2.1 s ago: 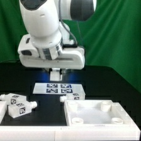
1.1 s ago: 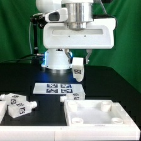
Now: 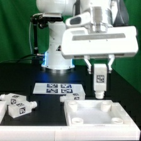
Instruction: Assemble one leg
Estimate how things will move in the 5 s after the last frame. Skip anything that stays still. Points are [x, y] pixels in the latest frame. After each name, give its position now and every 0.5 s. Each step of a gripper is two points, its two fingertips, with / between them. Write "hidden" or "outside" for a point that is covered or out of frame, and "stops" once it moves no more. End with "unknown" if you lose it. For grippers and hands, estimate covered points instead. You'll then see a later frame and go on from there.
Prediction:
white table leg with tags: [100, 80] [111, 95] [119, 102] [120, 103] [121, 103] [120, 105] [119, 108] [118, 109] [116, 109] [118, 110] [118, 110]
gripper: [96, 74]/[107, 74] [106, 86]/[117, 87] [115, 95]/[126, 95] [117, 97]/[127, 97] [115, 95]/[125, 95] [114, 98]/[124, 98] [114, 102]/[125, 102] [111, 102]/[127, 102] [99, 100]/[123, 100] [102, 101]/[127, 102] [107, 105]/[132, 107]

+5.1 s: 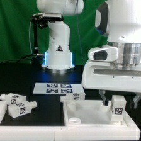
white table leg with tags: [118, 110] [118, 110] [119, 110] [120, 110] [121, 110] [121, 110] [121, 110] [120, 110] stops
gripper: [108, 105]/[130, 107] [114, 105]/[125, 107] [114, 104]/[121, 108] [117, 102]/[122, 108] [116, 100]/[134, 108] [111, 102]/[135, 108] [109, 105]/[133, 108] [116, 106]/[126, 108] [117, 105]/[123, 109] [121, 105]/[125, 109] [112, 105]/[134, 111]

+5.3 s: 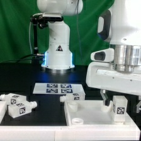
gripper: [110, 106]/[134, 111] [108, 106]/[132, 108] [114, 107]/[125, 108] [113, 105]/[120, 109] [117, 104]/[119, 107] [110, 104]/[129, 111] [110, 107]/[134, 111] [117, 108]/[128, 110] [115, 108]/[122, 112] [119, 108]/[121, 113] [111, 107]/[130, 114]

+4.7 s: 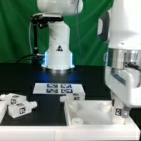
gripper: [117, 107]/[123, 115] [112, 107]/[133, 114] [109, 108]/[134, 111] [114, 109]/[125, 111] [115, 107]/[119, 111] [114, 106]/[120, 113] [109, 108]/[129, 114] [110, 108]/[135, 109] [110, 107]/[135, 109] [116, 107]/[126, 110] [117, 107]/[122, 111]

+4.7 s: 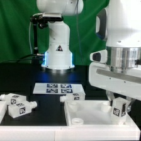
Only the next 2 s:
gripper: [115, 107]/[125, 110] [118, 107]/[121, 111] [118, 105]/[120, 110] [120, 106]/[120, 110] [127, 96]/[129, 104]

